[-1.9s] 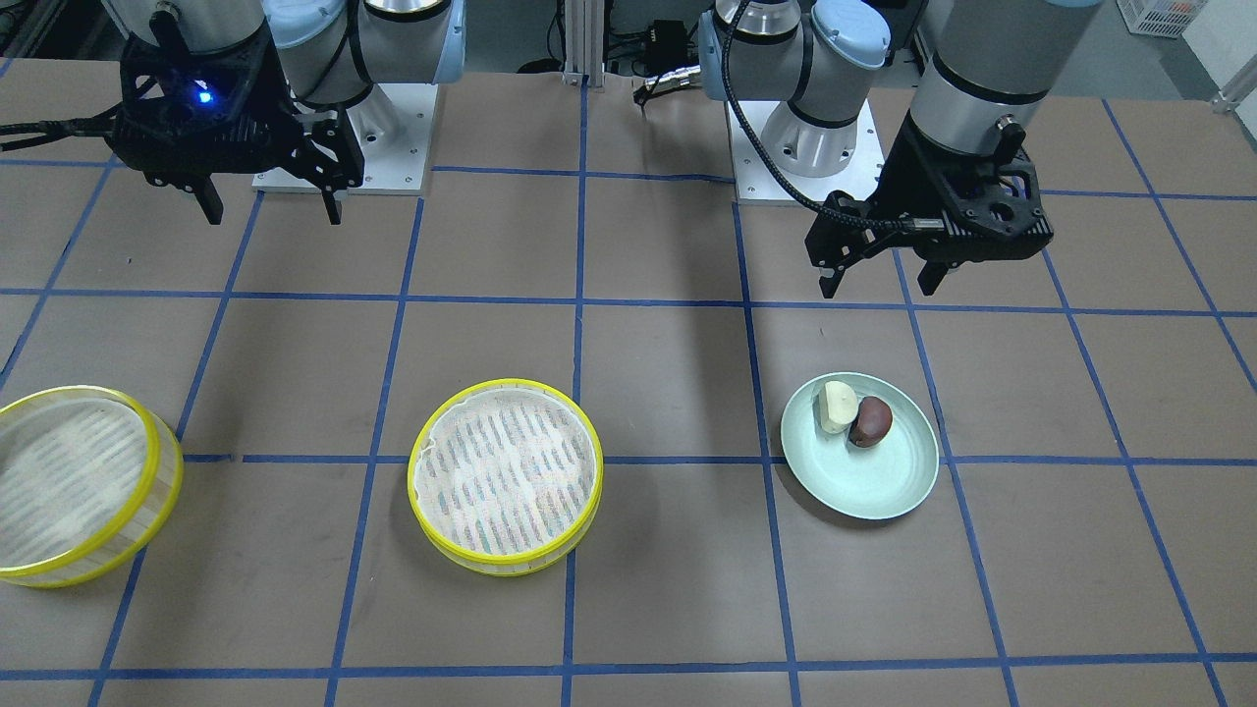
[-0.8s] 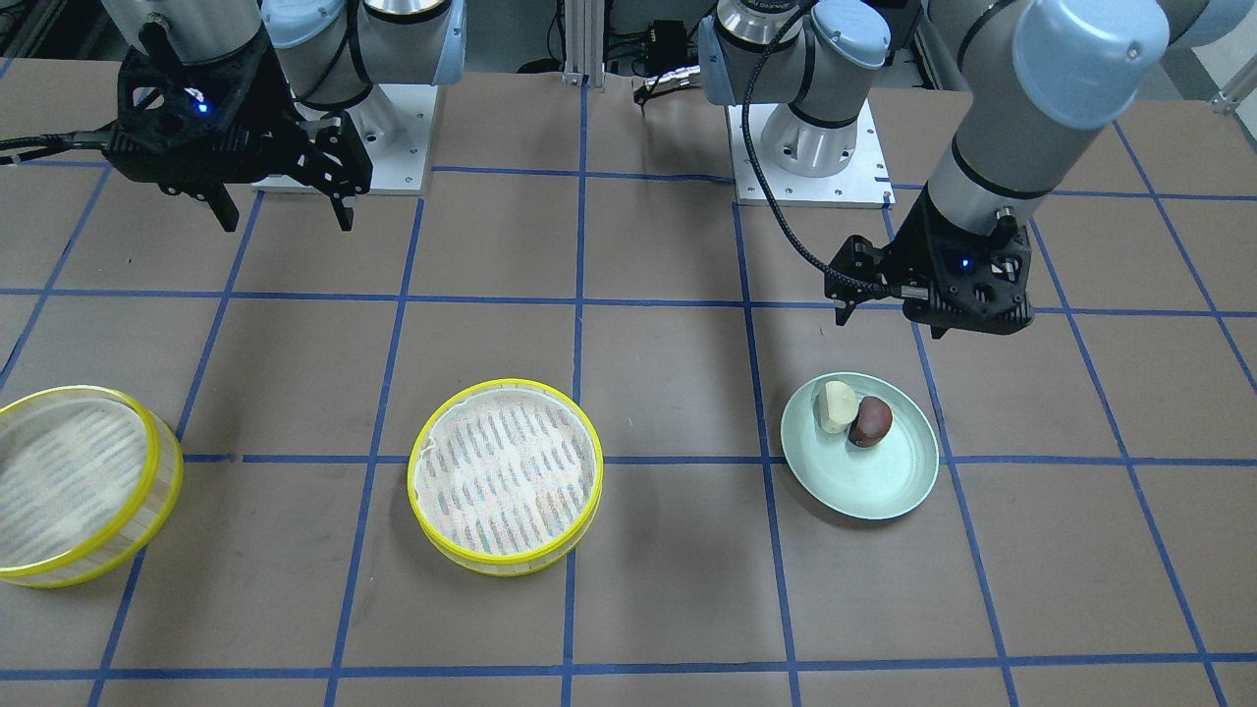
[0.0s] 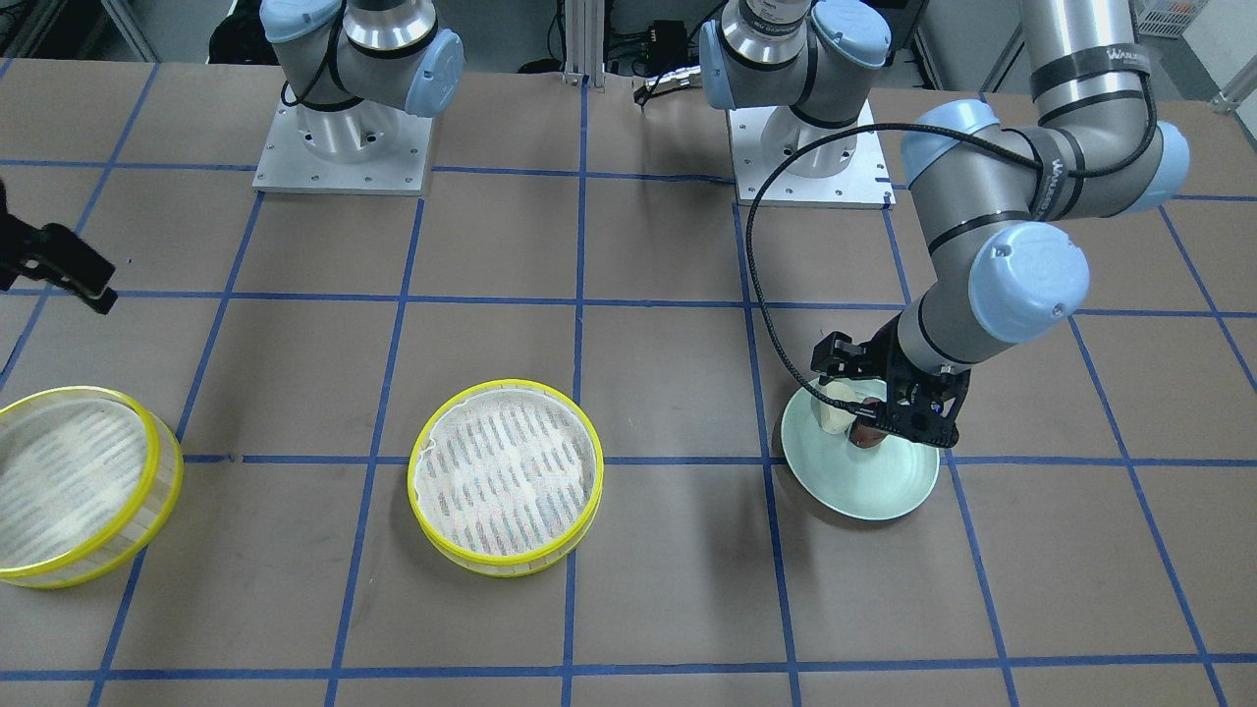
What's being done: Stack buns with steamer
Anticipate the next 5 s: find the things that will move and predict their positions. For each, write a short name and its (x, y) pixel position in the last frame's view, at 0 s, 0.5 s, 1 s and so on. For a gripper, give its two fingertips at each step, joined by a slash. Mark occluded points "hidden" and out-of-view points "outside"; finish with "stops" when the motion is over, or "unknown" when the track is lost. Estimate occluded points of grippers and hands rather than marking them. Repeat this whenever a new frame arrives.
white bun: (837, 407) (837, 407) (836, 407) (836, 410) (835, 412) (758, 425) (664, 440) (583, 465) (526, 513) stops
yellow-rimmed steamer tray: (73, 485) (73, 485) (73, 485) (73, 485) (73, 485) (75, 479) (78, 472) (77, 468) (66, 469) (85, 469) (186, 466)
robot's left gripper: (889, 395)/(823, 377) (865, 403)/(813, 388) (856, 403)/(818, 393) (837, 404)/(831, 403) (843, 409)/(838, 408) (769, 408)/(766, 408) (632, 431)/(629, 431) (569, 460)/(565, 460) (577, 469)/(554, 473) (640, 452)/(575, 468) (785, 431)/(710, 446)
robot's right gripper: (105, 305)/(16, 283) outside outside outside outside outside outside outside outside outside (73, 439)/(64, 438)

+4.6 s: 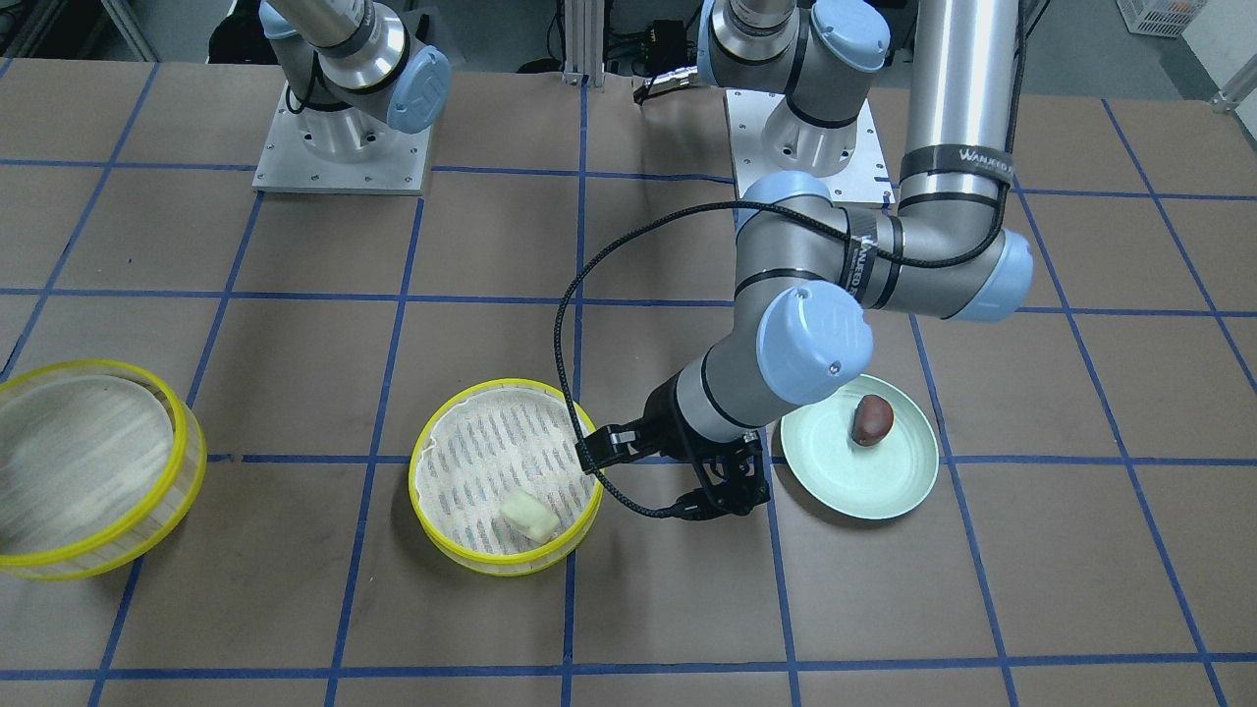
brown bun: (872, 420) (872, 420) (872, 420) (871, 421) (871, 422) (871, 425) (872, 435) (869, 442) (814, 433) (742, 419) (674, 412)
yellow-rimmed steamer tray: (88, 469) (207, 465) (327, 461) (397, 459) (454, 458) (496, 457) stops
robot's left gripper: (661, 449)/(592, 466) (818, 424)/(741, 437) (916, 403)/(836, 397) (920, 406)/(851, 387) (899, 425)/(837, 402) (885, 432)/(835, 412) (878, 438)/(864, 433) (877, 448)/(864, 445) (803, 437)/(794, 436) (738, 419)/(729, 420) (673, 417)/(664, 419)
robot's right gripper: outside (105, 437)/(96, 436) (287, 424)/(280, 422) (384, 411)/(377, 409) (412, 419)/(405, 416) (414, 421)/(407, 419) (417, 419)/(410, 417) (417, 423)/(410, 421) (417, 424)/(410, 421) (426, 426)/(400, 417) (423, 426)/(350, 402)

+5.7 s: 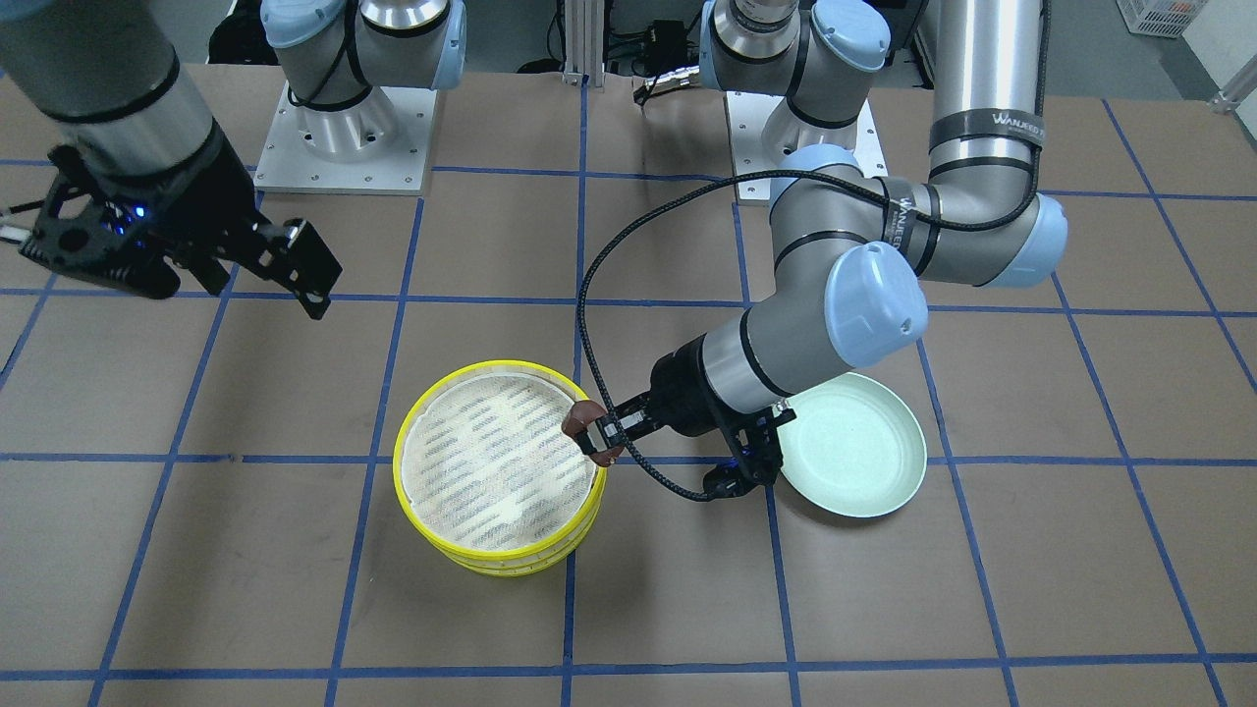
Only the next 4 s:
brown bun: (589, 430) (557, 430) (546, 457) (539, 464) stops
robot's left gripper: (592, 440)/(585, 444) (555, 438)/(534, 448) (581, 423)/(521, 453) (592, 418)/(528, 444) (740, 393)/(659, 400) (876, 336)/(784, 337) (910, 267)/(815, 265) stops
robot's right gripper: (323, 315)/(233, 293) (324, 218)/(223, 208) (319, 207)/(213, 210) stops

